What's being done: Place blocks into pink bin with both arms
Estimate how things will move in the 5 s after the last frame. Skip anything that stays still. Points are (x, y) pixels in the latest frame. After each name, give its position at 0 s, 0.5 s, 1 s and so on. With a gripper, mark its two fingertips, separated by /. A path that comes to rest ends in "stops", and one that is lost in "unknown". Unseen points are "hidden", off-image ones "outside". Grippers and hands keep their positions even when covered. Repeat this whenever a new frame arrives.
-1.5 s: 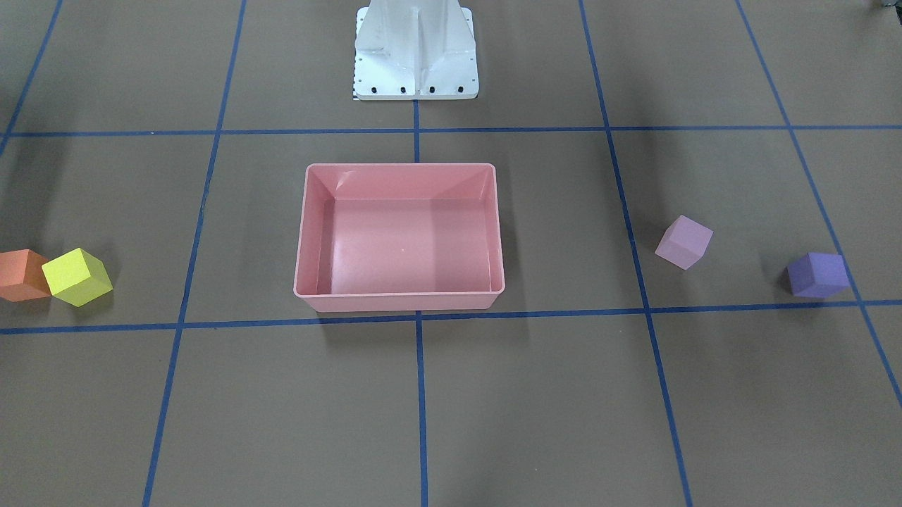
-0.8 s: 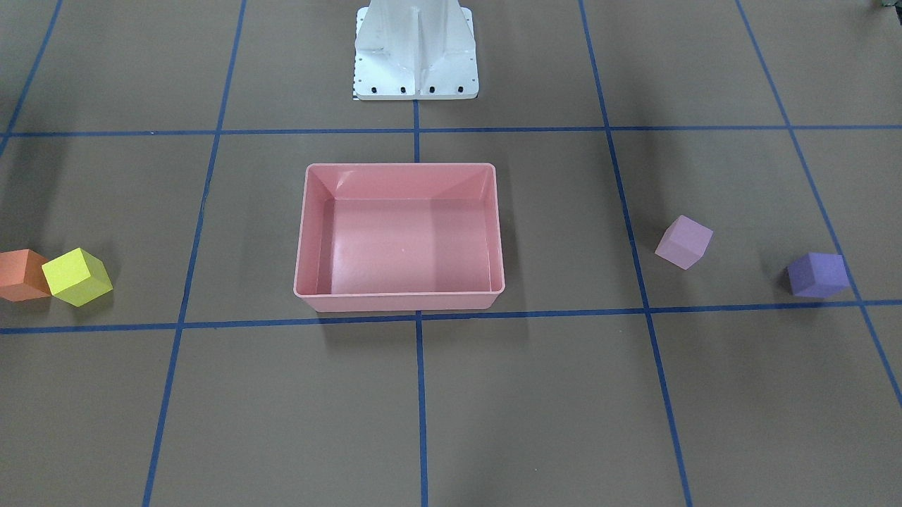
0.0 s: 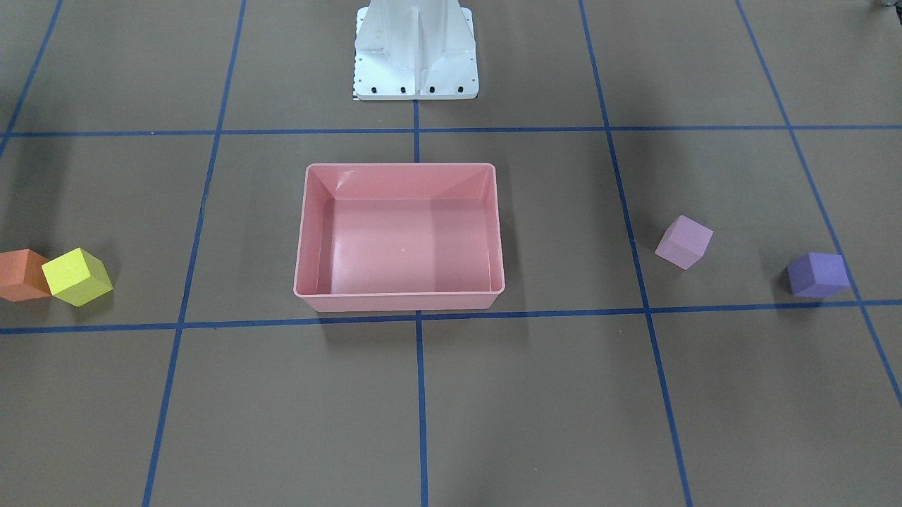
light pink block: (684, 242) (684, 242) (684, 242) (684, 242) (684, 242) (684, 242) (684, 242) (684, 240) (684, 239) (653, 227) (597, 208)
robot's left gripper: outside outside/(853, 178) (801, 198)/(756, 200) (755, 210)/(710, 213) (716, 226)/(667, 213) (709, 242)/(662, 223) (714, 247)/(668, 228) (714, 252)/(668, 233) (699, 253)/(669, 241) (705, 229)/(674, 219) (684, 225)/(649, 218)
robot's right gripper: outside outside outside outside outside outside outside outside outside outside (21, 231)/outside

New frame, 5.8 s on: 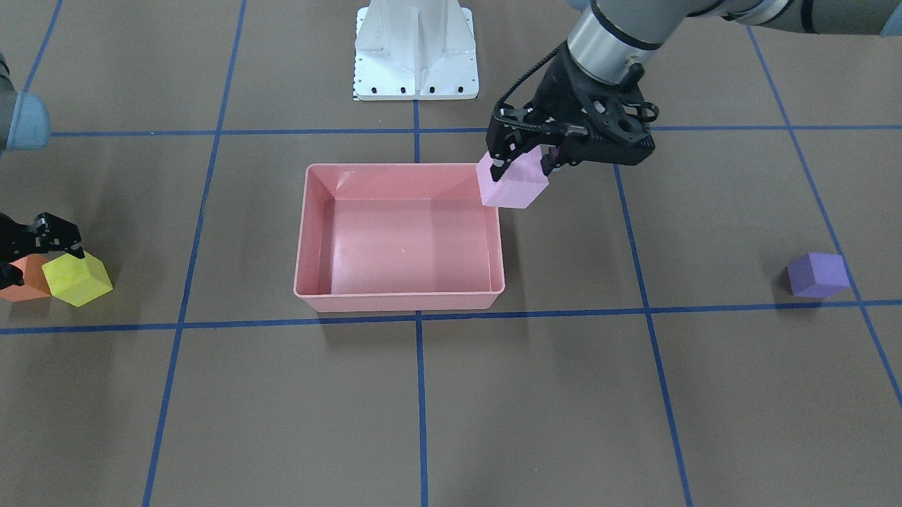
light pink block: (512, 179) (475, 181) (439, 183) (414, 207) (395, 237) (400, 243) (406, 249) (411, 255) stops
yellow block: (77, 277) (77, 277) (77, 277) (82, 278) (90, 278) (117, 271) (144, 264) (171, 257) (222, 245) (275, 233) (327, 221)
robot's left gripper: (535, 184)/(498, 181) (489, 179)/(453, 177) (457, 186)/(421, 184) (425, 193)/(390, 191) (418, 195)/(366, 191) (438, 206)/(378, 202) (547, 240)/(484, 235) (776, 270)/(710, 257) outside/(838, 247) outside/(873, 248) outside/(873, 260)
robot's right gripper: (78, 254)/(22, 279) (93, 263)/(39, 288) (98, 263)/(44, 287) (105, 261)/(54, 284) (104, 269)/(70, 286) (99, 277)/(64, 295) (115, 281)/(80, 292) (186, 256)/(148, 263) (251, 240)/(213, 246) (309, 227)/(271, 230) (348, 217)/(312, 218)

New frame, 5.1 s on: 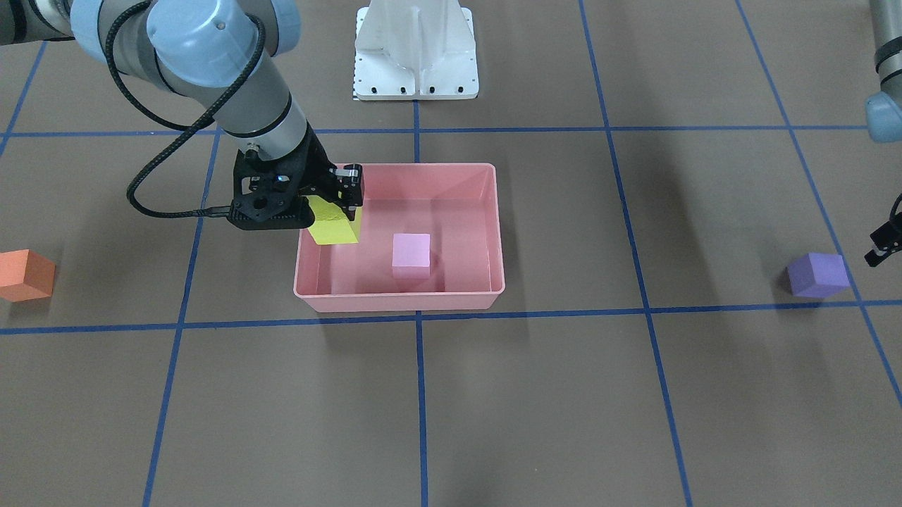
yellow block: (334, 220) (341, 216) (348, 211) (355, 204) (355, 211) (351, 226) (346, 241) (344, 248) stops
purple block: (817, 275) (817, 275) (817, 275) (817, 275) (803, 266) (780, 252) (758, 239) (699, 229) (608, 224) (516, 218) (484, 216)
robot's left gripper: outside/(870, 262) (870, 271)/(823, 273) (850, 269)/(803, 269) (841, 268)/(796, 268) (828, 270)/(798, 270) (827, 272)/(799, 272) (810, 237)/(780, 240) (663, 215)/(633, 222) (546, 205)/(516, 212) (510, 211)/(480, 217) (492, 210)/(462, 216)
robot's right gripper: (350, 216)/(314, 217) (358, 212)/(323, 213) (362, 209)/(327, 210) (370, 200)/(336, 201) (383, 190)/(330, 193) (361, 194)/(302, 197) (226, 214)/(160, 221) (76, 215)/(4, 230) (7, 222)/outside (1, 248)/outside (28, 252)/outside

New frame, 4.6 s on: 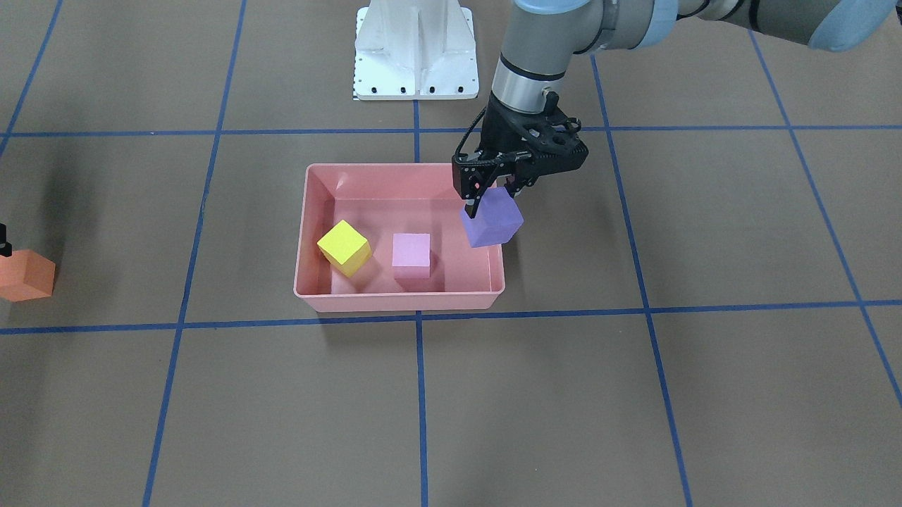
purple block: (490, 217) (482, 216) (481, 215) (472, 221) (461, 228) (450, 235) stops
orange block: (23, 275) (23, 275) (23, 275) (18, 279) (11, 284) (5, 290) (93, 261) (188, 231) (287, 211) (350, 205) (383, 208)
robot's left gripper: (501, 211)/(471, 217) (491, 210)/(461, 216) (490, 210)/(461, 216) (484, 205)/(455, 210) (491, 195)/(441, 203) (513, 190)/(459, 194) (585, 208)/(529, 210) (689, 218)/(630, 215) (762, 223)/(702, 215) (786, 244)/(729, 232) (796, 248)/(739, 237)
robot's right gripper: (7, 250)/outside (33, 253)/outside (39, 260)/outside (38, 263)/outside (27, 269)/outside (0, 279)/outside (42, 251)/outside (201, 220)/(159, 224) (320, 203)/(282, 205) (366, 189)/(330, 191) (391, 186)/(339, 188)

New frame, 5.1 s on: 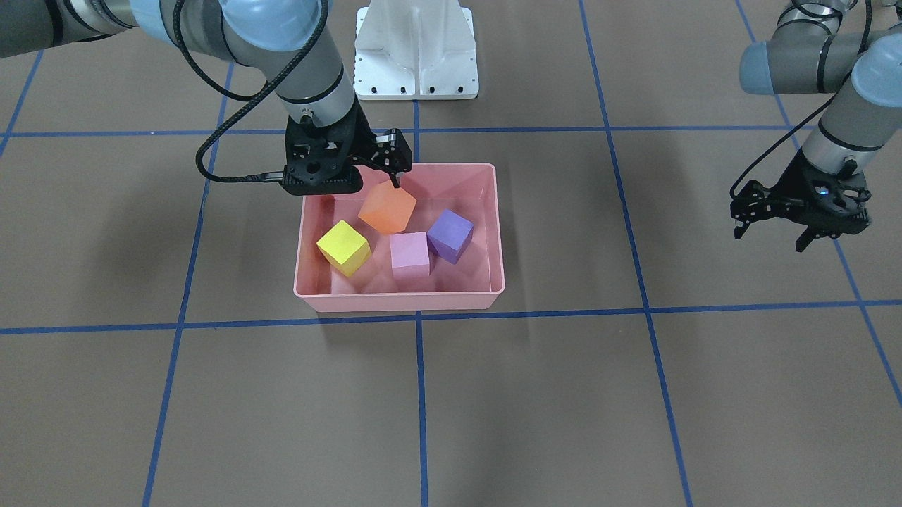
robot's left gripper: (796, 248)/(739, 237) (829, 251)/(770, 241) outside/(860, 235) outside outside outside outside stops
robot's right gripper: (393, 185)/(337, 187) (310, 207)/(247, 209) (91, 231)/(13, 243) outside outside outside outside outside outside outside outside

